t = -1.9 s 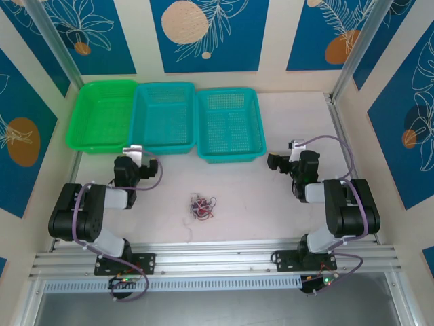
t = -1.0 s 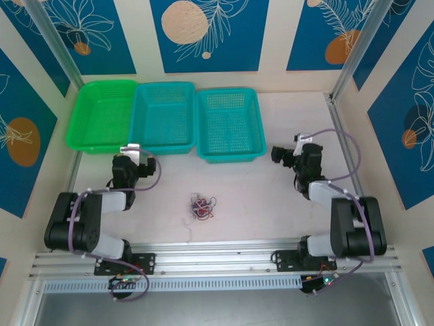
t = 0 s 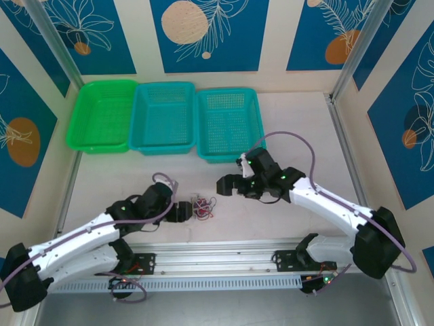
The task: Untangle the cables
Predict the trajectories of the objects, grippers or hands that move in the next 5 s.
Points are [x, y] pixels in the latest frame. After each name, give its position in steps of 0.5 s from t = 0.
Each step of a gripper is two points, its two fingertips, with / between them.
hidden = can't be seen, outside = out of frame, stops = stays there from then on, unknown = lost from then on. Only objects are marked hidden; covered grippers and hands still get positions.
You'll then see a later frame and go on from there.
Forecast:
white cable: [199, 206] [199, 206] [201, 204] [224, 197] [234, 187] [236, 184] [240, 187] [245, 190] [246, 190] [244, 191] [232, 189]
white cable: [201, 206] [201, 206] [205, 203] [235, 195] [242, 184] [243, 178] [251, 178] [259, 177] [261, 178] [258, 178] [259, 181]
white cable: [202, 207] [202, 207] [207, 204] [238, 197] [245, 187] [246, 181] [253, 181] [260, 181] [262, 181] [259, 182] [261, 184]
red cable: [202, 209] [202, 209] [210, 209] [240, 202] [248, 192] [246, 186] [248, 186] [250, 185] [252, 183] [250, 184] [254, 186]
dark purple cable tangle: [203, 207] [203, 207] [209, 206] [239, 199] [247, 189] [248, 185] [254, 185] [260, 185] stops
robot's left gripper: [173, 208]/[190, 208] [179, 223]/[183, 223] [172, 210]/[172, 210] [157, 197]/[157, 197] [172, 179]/[181, 179] [223, 185]/[231, 193] [237, 190]/[237, 190] [228, 185]/[229, 185] [217, 185]/[221, 187] [220, 189]/[228, 197] [236, 191]/[236, 191]
robot's right gripper: [218, 189]/[238, 191] [195, 199]/[216, 198] [208, 198]/[211, 198] [254, 190]/[256, 191] [249, 181]/[251, 182] [245, 177]/[247, 178] [245, 177]/[247, 178] [263, 176]/[264, 176] [272, 177]/[273, 178] [269, 177]/[270, 178] [267, 177]/[268, 178]

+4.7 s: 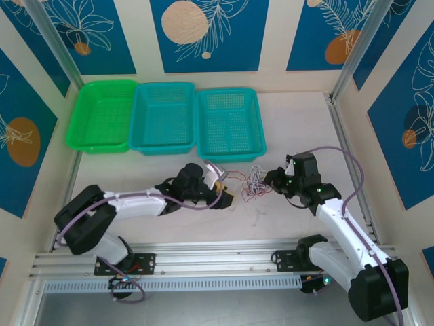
white cable: [242, 192] [225, 187] [209, 182] [192, 177] [158, 129] [123, 80] [112, 119] [108, 127] stops
white cable: [256, 179] [261, 183] [267, 187] [273, 192] [271, 189] [269, 187] [269, 188] [257, 184] [238, 185] [230, 186] [222, 189]
white cable: [257, 182] [263, 186] [269, 190] [275, 194] [273, 192] [271, 190] [271, 191] [259, 187] [241, 188] [233, 189] [238, 191]
red cable: [249, 185] [257, 187] [265, 189] [273, 191] [269, 189] [264, 188] [263, 189] [250, 188] [232, 193] [224, 194] [230, 195]
dark purple cable tangle: [258, 185] [264, 189] [270, 194] [276, 198] [274, 196] [272, 194] [272, 194] [261, 191] [243, 192] [235, 192] [239, 194]
robot's left gripper: [227, 189]/[234, 197] [228, 185]/[228, 185] [175, 171]/[175, 171] [181, 170]/[181, 170] [166, 97]/[166, 97] [105, 53]/[105, 53] [96, 97]/[110, 91] [131, 104]/[143, 98] [206, 171]/[214, 174] [216, 195]/[221, 194] [215, 188]/[215, 188]
robot's right gripper: [265, 178]/[266, 179] [279, 179]/[280, 180] [316, 192]/[317, 193] [290, 197]/[290, 198] [281, 194]/[282, 195] [284, 191]/[285, 192] [284, 191]/[285, 192] [272, 184]/[273, 184] [245, 183]/[246, 183] [239, 183]/[240, 183] [249, 182]/[250, 183]

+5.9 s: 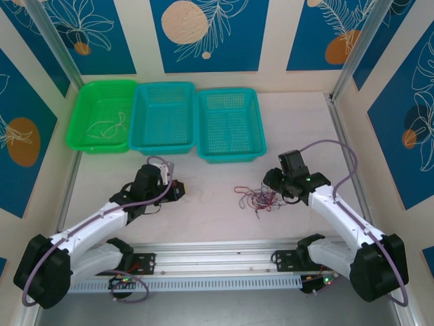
white cable: [191, 191] [178, 150] [144, 105] [116, 117] [111, 126] stops
white cable: [263, 197] [264, 198] [264, 198] [264, 198] [264, 198] [252, 198] [237, 198] [221, 199] stops
red cable: [257, 198] [258, 197] [258, 197] [258, 197] [258, 197] [246, 199] [231, 203] [216, 206] [213, 206] stops
dark purple cable tangle: [262, 200] [263, 200] [263, 200] [263, 200] [263, 200] [251, 201] [236, 203] [221, 204] [218, 200] stops
robot's left gripper: [185, 188]/[185, 188] [179, 136]/[179, 136] [135, 88]/[135, 88] [98, 100]/[101, 97] [101, 107]/[111, 99] [163, 136]/[172, 134] [208, 178]/[218, 180] [212, 195]/[224, 200] [217, 203]/[217, 203] stops
robot's right gripper: [268, 180]/[277, 185] [254, 172]/[265, 176] [255, 170]/[265, 174] [259, 173]/[269, 176] [258, 173]/[269, 176] [276, 181]/[287, 189] [260, 192]/[262, 193] [226, 192]/[226, 192] [222, 189]/[228, 189] [241, 187]/[247, 189] [226, 194]/[232, 196]

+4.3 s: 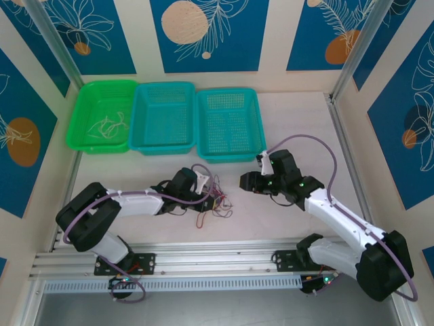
white cable: [217, 197] [219, 196] [219, 197] [218, 197] [210, 194] [202, 192] [195, 190] [195, 190] [196, 188] [229, 185] [282, 182]
red cable: [210, 205] [212, 204] [213, 205] [212, 205] [209, 203] [205, 201] [203, 200] [203, 199] [200, 199] [194, 200] [188, 200]
dark purple cable tangle: [217, 198] [218, 198] [217, 198] [214, 198] [204, 195] [193, 192] [185, 190] [185, 190] [181, 188] [175, 188] [170, 191]
robot's left gripper: [214, 203]/[214, 203] [216, 202]/[216, 202] [216, 202]/[216, 202] [214, 202]/[214, 202] [200, 200]/[202, 200] [182, 198]/[182, 198] [184, 200]/[184, 200] [184, 200]/[184, 200] [176, 198]/[176, 198] [161, 198]/[161, 198] [159, 197]/[160, 197]
robot's right gripper: [239, 182]/[247, 183] [231, 193]/[237, 195] [223, 193]/[228, 194] [229, 191]/[230, 191] [258, 184]/[258, 185] [297, 176]/[298, 177] [232, 183]/[240, 185] [204, 181]/[211, 182] [216, 180]/[217, 180] [263, 183]/[264, 183] [306, 168]/[306, 168]

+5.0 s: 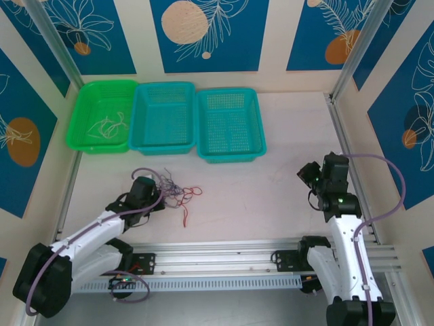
white cable: [282, 182] [259, 172] [236, 163] [212, 153] [165, 114] [145, 120] [125, 126] [108, 130] stops
red cable: [188, 200] [188, 200] [188, 200] [188, 200] [188, 200] [188, 200] [188, 200] [188, 200] [188, 200] [191, 199] [204, 191]
robot's left gripper: [159, 197]/[160, 197] [158, 168]/[173, 168] [211, 163]/[219, 172] [218, 161]/[218, 161] [172, 111]/[172, 111] [109, 98]/[109, 98] [101, 116]/[116, 105] [143, 123]/[159, 117] [172, 174]/[193, 176] [156, 186]/[177, 185] [158, 190]/[160, 189]
robot's right gripper: [306, 168]/[306, 168] [259, 151]/[259, 151] [227, 152]/[227, 152] [222, 153]/[225, 153] [233, 153]/[239, 152] [244, 155]/[253, 156] [245, 157]/[262, 160] [234, 159]/[249, 162] [204, 177]/[221, 174] [191, 195]/[204, 188] [199, 193]/[199, 193]

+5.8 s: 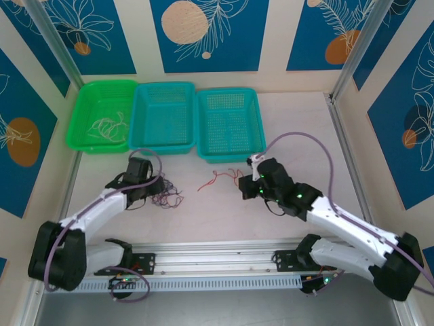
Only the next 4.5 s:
red cable: [226, 178] [224, 149] [222, 120] [226, 124] [229, 128] stops
dark purple cable tangle: [165, 194] [165, 194] [165, 194] [165, 194] [169, 193] [184, 192] [194, 197] stops
robot's left gripper: [149, 186]/[160, 183] [153, 170]/[167, 166] [171, 170]/[183, 169] [155, 173]/[170, 169] [151, 186]/[162, 181] [187, 185]/[187, 185] [175, 182]/[186, 180] [165, 204]/[174, 196] [174, 199]/[180, 187] [178, 198]/[179, 196]
robot's right gripper: [240, 180]/[240, 180] [243, 130]/[243, 130] [235, 123]/[238, 123] [233, 118]/[239, 120] [215, 173]/[230, 168] [193, 195]/[210, 188] [190, 199]/[207, 193] [191, 195]/[198, 192] stops

